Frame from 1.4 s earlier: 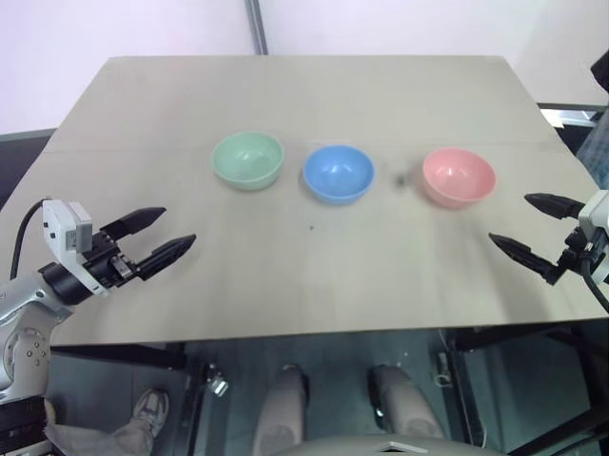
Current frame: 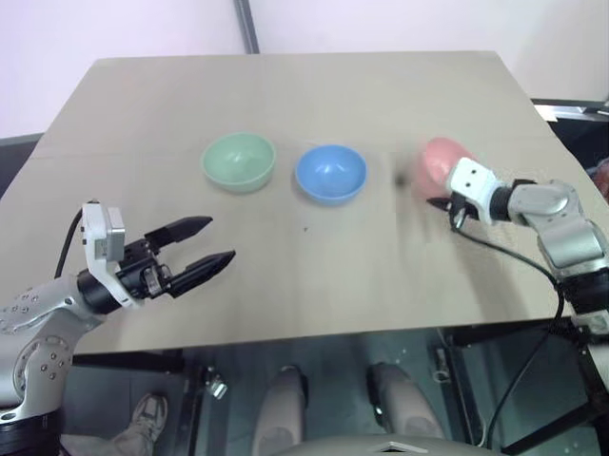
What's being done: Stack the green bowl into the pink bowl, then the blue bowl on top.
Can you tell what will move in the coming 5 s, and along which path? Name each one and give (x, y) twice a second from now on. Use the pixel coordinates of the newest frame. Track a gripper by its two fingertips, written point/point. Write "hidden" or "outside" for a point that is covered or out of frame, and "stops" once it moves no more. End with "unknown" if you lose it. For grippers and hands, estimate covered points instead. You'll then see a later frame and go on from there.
pink bowl: (446, 173) (348, 225) (321, 227) (320, 225) (319, 226) (317, 226) (314, 227) stops
green bowl: (238, 162) (238, 162) (239, 162) (244, 162) (242, 160) (248, 163) (274, 187) (300, 212) (310, 221) stops
blue bowl: (330, 174) (330, 174) (331, 167) (334, 165) (333, 165) (330, 164) (327, 164) (325, 164) (324, 163) (324, 163) (336, 139)
left gripper: (212, 219)/(236, 252) (203, 222)/(227, 249) (196, 219)/(226, 246) (207, 180)/(222, 213) (226, 166)/(227, 190) (237, 175)/(235, 192) (246, 176)/(246, 208) (256, 176)/(258, 224) (218, 197)/(236, 247) (199, 222)/(217, 271) (194, 225)/(213, 274)
right gripper: (436, 190)/(425, 200) (350, 251)/(342, 264) (328, 239)/(328, 269) (365, 204)/(357, 239) (396, 178)/(380, 213) (406, 168)/(388, 202) (404, 163)/(386, 198) (402, 159)/(385, 194) (368, 165)/(364, 200) (339, 170)/(346, 202) (347, 165)/(345, 179)

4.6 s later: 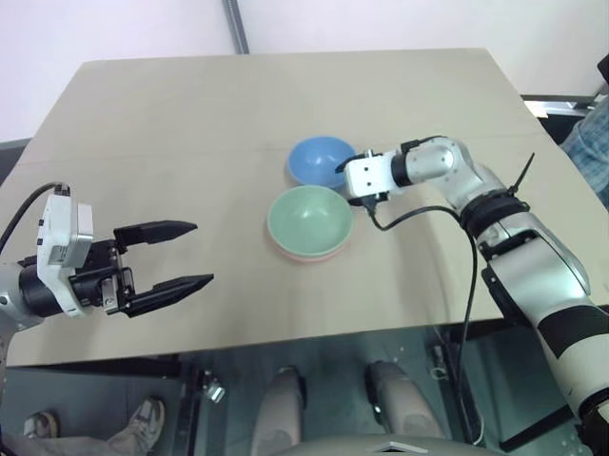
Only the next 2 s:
pink bowl: (310, 228) (310, 228) (310, 226) (314, 214) (319, 208)
green bowl: (310, 221) (310, 221) (307, 217) (313, 203) (319, 196)
blue bowl: (324, 163) (340, 133) (292, 218) (307, 199) (318, 188)
left gripper: (198, 226)/(214, 276) (193, 224)/(212, 274) (214, 219)/(230, 265) (212, 214)/(231, 256) (207, 218)/(229, 256)
right gripper: (335, 170)/(343, 201) (350, 164)/(345, 173) (303, 191)/(309, 226) (341, 181)/(339, 227) (391, 197)/(382, 244)

